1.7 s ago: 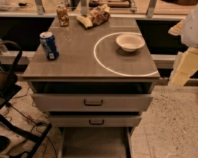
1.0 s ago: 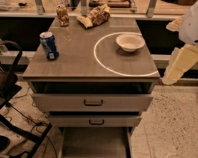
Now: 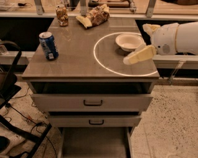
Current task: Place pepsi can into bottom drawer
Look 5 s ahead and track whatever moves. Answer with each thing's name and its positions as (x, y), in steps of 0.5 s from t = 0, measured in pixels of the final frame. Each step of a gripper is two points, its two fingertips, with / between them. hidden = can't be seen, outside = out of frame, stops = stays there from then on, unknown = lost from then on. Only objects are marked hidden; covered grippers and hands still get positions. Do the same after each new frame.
blue pepsi can: (49, 46) (49, 46) (49, 46) (49, 46) (49, 46) (49, 46) (47, 46) (44, 48) (39, 50) (42, 48) (45, 45)
robot gripper: (126, 61)/(144, 27) (114, 51)/(136, 21) (97, 49)/(119, 19) (77, 51)/(98, 19) (57, 53)/(78, 19) (47, 53)/(67, 25) (37, 53)/(54, 30) (30, 53)/(44, 33) (30, 48)/(39, 36) (32, 45)/(41, 33) (34, 43)/(44, 29)

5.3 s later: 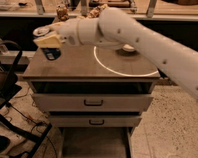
blue pepsi can: (47, 44) (69, 65) (93, 93) (103, 118) (105, 131) (107, 133) (109, 135) (114, 139) (115, 142) (114, 142) (113, 143)
robot gripper: (35, 41)/(45, 27) (57, 65)/(67, 47) (81, 94)/(91, 74) (93, 119)/(103, 100) (96, 131)/(105, 116) (99, 133)/(108, 119) (103, 136)/(110, 123) (109, 141)/(113, 128) (112, 144)/(114, 131) (111, 145)/(113, 132) (112, 147)/(111, 133)

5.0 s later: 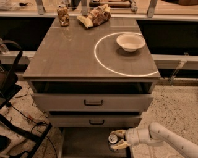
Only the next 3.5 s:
robot gripper: (112, 147)/(111, 133) (114, 148)/(113, 134) (116, 149)/(114, 135) (115, 150)/(114, 137) (112, 151)/(111, 138) (110, 151)/(109, 139) stops

